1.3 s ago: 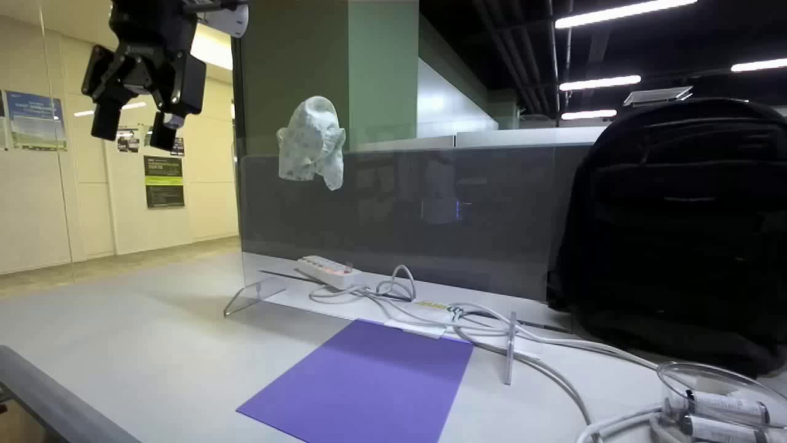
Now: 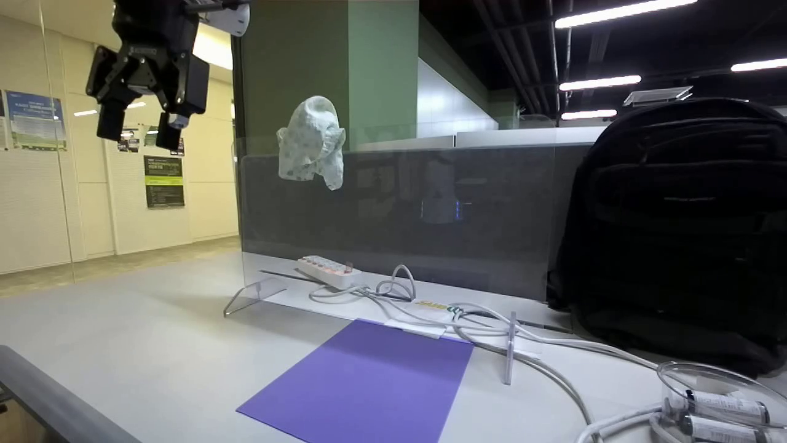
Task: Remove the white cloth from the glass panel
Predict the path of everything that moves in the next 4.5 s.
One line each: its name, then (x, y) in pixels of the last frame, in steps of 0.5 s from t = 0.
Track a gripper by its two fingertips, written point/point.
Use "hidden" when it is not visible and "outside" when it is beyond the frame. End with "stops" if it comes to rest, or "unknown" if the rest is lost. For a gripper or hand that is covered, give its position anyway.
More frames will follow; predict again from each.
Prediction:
white patterned cloth: (311, 143) (311, 143) (311, 143) (311, 143) (311, 143) (312, 143) (309, 146) (276, 164) (254, 202) (259, 250)
black robot gripper: (109, 137)/(166, 148) (181, 113)/(233, 113) (246, 93)/(292, 84) (265, 100)/(306, 93) (284, 107)/(319, 103) (299, 115)/(323, 114) (290, 122)/(297, 121) (253, 137)/(258, 136) (237, 165)/(242, 164) (246, 198)/(251, 196)

